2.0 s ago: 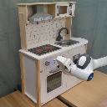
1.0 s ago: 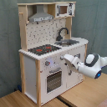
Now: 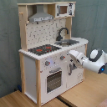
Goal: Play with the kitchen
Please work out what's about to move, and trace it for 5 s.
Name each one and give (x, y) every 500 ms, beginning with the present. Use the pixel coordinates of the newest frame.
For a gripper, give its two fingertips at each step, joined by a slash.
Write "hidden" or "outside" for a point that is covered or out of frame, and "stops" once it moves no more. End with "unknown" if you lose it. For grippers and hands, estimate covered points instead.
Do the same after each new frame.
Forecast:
gripper: (67, 54)/(70, 59) (68, 54)/(71, 59) (68, 54)/(71, 60) (68, 54)/(70, 60) (67, 55)/(70, 60) (65, 55)/(68, 60) (63, 54)/(65, 59) (62, 55)/(64, 60) (61, 55)/(63, 60) (62, 58)/(62, 58) (62, 57)/(62, 57)

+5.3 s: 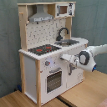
gripper: (62, 58)/(62, 58) (62, 58)/(62, 58) (62, 57)/(62, 57) (62, 57)/(62, 57) (62, 57)/(62, 57) (62, 57)/(62, 57) (62, 57)/(62, 57) (59, 59)/(65, 56) (60, 58)/(65, 56) (60, 57)/(65, 56) (61, 56)/(66, 55)

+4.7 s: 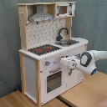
gripper: (60, 57)/(65, 56) (62, 56)/(67, 55) (63, 56)/(68, 57) (65, 55)/(69, 58) (67, 55)/(69, 59) (68, 55)/(70, 61) (70, 57)/(71, 64) (71, 58)/(71, 66) (73, 60)/(71, 69) (74, 63)/(72, 72) (74, 69)/(73, 77)

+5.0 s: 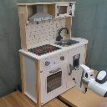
gripper: (74, 69)/(73, 77) (72, 68)/(71, 77) (68, 65)/(68, 74) (67, 65)/(67, 73) (66, 65)/(66, 73) (65, 64)/(65, 72) (65, 64)/(64, 72) (62, 65)/(62, 73) (59, 64)/(58, 72) (59, 67)/(58, 70) (60, 69)/(60, 69)

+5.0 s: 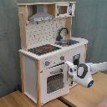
white oven door with window: (55, 83) (57, 84) (57, 85) (58, 86) (59, 86) (59, 87) (60, 88) stops
gripper: (60, 69)/(60, 69) (62, 71)/(62, 71) (62, 71)/(62, 71) (63, 73)/(63, 73) (64, 73)/(64, 73) (64, 75)/(64, 75) (64, 76)/(64, 76) (64, 74)/(64, 78) (64, 71)/(64, 79) (63, 73)/(64, 81) (62, 71)/(62, 79)

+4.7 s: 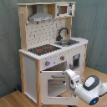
gripper: (63, 73)/(63, 81) (61, 69)/(62, 77) (60, 66)/(62, 74) (60, 61)/(62, 68) (60, 56)/(63, 63) (61, 51)/(65, 58) (63, 46)/(68, 53) (66, 44)/(71, 51) (69, 43)/(75, 50) (72, 40)/(79, 48) (74, 38)/(82, 45)

